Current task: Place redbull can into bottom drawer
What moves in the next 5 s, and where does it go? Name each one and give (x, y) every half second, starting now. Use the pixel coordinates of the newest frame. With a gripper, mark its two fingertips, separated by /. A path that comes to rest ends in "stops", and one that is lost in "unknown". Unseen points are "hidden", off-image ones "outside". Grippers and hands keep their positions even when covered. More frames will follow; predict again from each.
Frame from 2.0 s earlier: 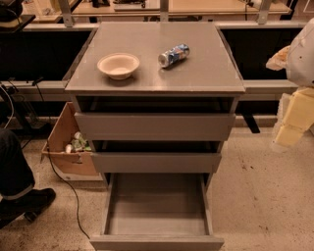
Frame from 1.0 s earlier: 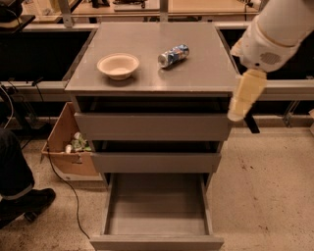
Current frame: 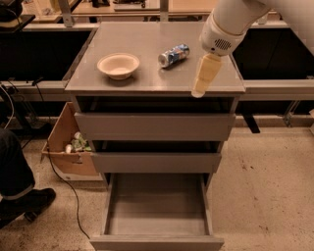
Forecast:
blue and silver Red Bull can: (174, 56) (174, 56) (174, 56) (174, 56) (173, 56) (172, 56) (172, 55) (180, 53) (188, 51) (195, 54) (200, 64)
robot gripper with yellow fingers: (197, 95)/(200, 39) (189, 85)/(202, 35) (177, 70)/(195, 32) (167, 65)/(187, 35) (162, 62)/(180, 39) (160, 60)/(175, 43) (157, 58)/(170, 47) (166, 59)/(177, 46) (174, 59)/(184, 46) (182, 63)/(191, 48) (187, 76)/(198, 56)

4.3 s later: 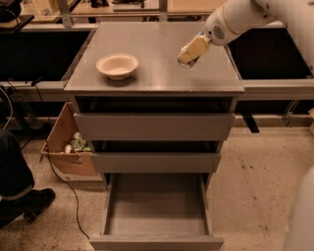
blue and silver Red Bull can: (193, 50) (198, 61) (203, 72) (207, 87) (209, 112) (211, 137) (208, 150) (204, 156) (196, 171) (187, 187) (180, 196)
robot gripper with yellow fingers: (180, 59)/(189, 45) (185, 72)/(196, 53) (190, 84)/(202, 62) (195, 102)/(208, 74) (198, 130)/(212, 94) (202, 159)/(216, 114) (200, 171)/(214, 126) (195, 176)/(209, 133) (187, 187)/(204, 149) (178, 201)/(196, 168) (170, 210)/(188, 179)

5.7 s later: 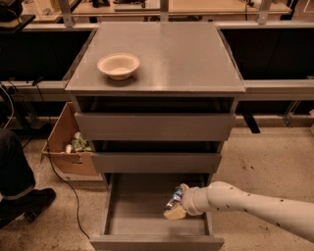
blue and silver Red Bull can: (175, 201) (170, 200) (167, 198) (165, 196) (162, 196) (160, 195) (159, 195) (158, 199) (158, 205) (165, 212) (167, 214)
robot gripper with yellow fingers: (165, 215)/(183, 185) (161, 213)/(178, 185) (158, 210)/(175, 184) (155, 207)/(172, 184) (154, 206)/(170, 184) (152, 204)/(168, 185) (152, 204)/(167, 185) (149, 208)/(165, 187) (147, 215)/(163, 190) (148, 217)/(167, 189) (156, 220)/(175, 189)

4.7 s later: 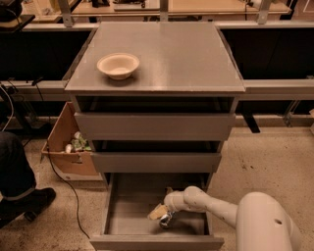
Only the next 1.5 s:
robot gripper with yellow fingers: (149, 217)/(169, 189) (160, 222)/(178, 190) (171, 226)/(188, 191) (179, 229)/(194, 191)

